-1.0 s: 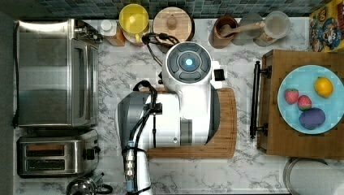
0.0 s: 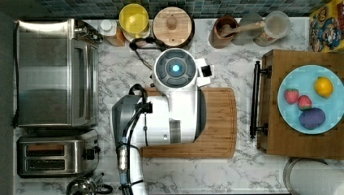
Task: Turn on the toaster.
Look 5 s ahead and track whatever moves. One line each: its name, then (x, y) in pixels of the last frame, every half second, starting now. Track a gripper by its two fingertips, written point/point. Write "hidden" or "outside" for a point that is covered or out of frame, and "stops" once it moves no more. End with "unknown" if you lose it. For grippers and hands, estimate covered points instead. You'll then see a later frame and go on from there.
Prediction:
gripper: (174, 90)/(170, 87) (149, 110)/(144, 108) (136, 128)/(131, 127) (122, 145)/(117, 146) (109, 155)/(105, 156) (98, 158)/(92, 159) (88, 158)/(83, 159) (89, 159)/(84, 160) (87, 156)/(81, 157) (95, 151)/(90, 151) (98, 150)/(93, 150)

